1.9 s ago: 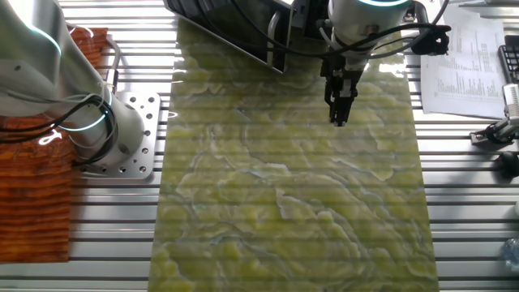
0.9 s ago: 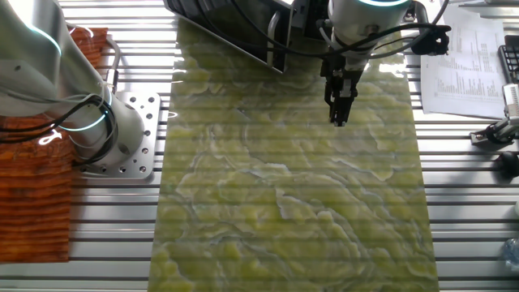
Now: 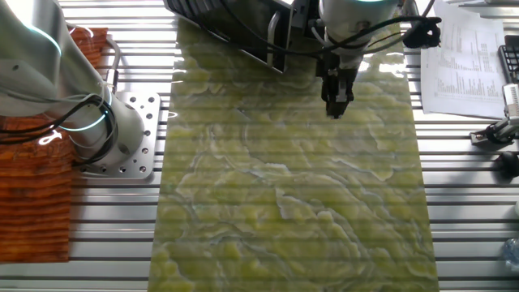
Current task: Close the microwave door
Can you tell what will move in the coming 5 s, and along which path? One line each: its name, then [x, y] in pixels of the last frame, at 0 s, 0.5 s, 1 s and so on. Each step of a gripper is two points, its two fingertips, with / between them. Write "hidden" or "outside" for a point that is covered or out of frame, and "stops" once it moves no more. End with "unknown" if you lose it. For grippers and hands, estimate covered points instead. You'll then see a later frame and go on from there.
gripper: [328, 88]/[331, 113] [328, 99]/[328, 106] [326, 104]/[326, 104] [314, 103]/[314, 103] [298, 102]/[298, 102] [292, 103]/[292, 103] [290, 103]/[290, 103] [288, 104]/[288, 104] [289, 104]/[289, 104] [287, 102]/[287, 102] [271, 86]/[271, 86]

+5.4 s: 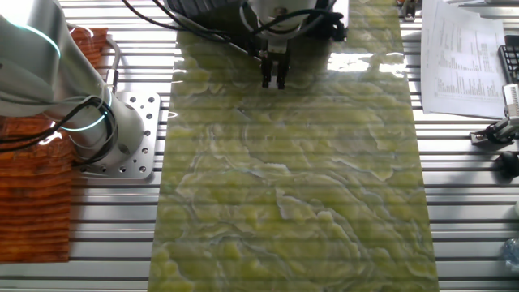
black microwave door: [241, 24] [241, 24] [241, 24] [241, 24] [243, 21] [245, 19] [245, 19] [246, 17] [247, 11] stops
gripper: [273, 83]/[273, 83] [268, 82]/[268, 82] [256, 66]/[256, 66] [260, 58]/[260, 58] [267, 40]/[267, 40] [268, 31]/[268, 31] [268, 31]/[268, 31] [266, 33]/[266, 33] [273, 10]/[273, 10] [267, 10]/[267, 10] [259, 19]/[259, 19]

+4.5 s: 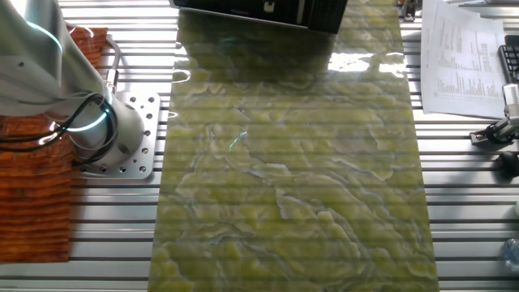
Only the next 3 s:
gripper: [267, 10]/[267, 10] [259, 19]/[259, 19] [244, 25]/[244, 25] [250, 28]/[250, 28] [255, 27]/[255, 27] [255, 27]/[255, 27] [262, 51]/[262, 51]

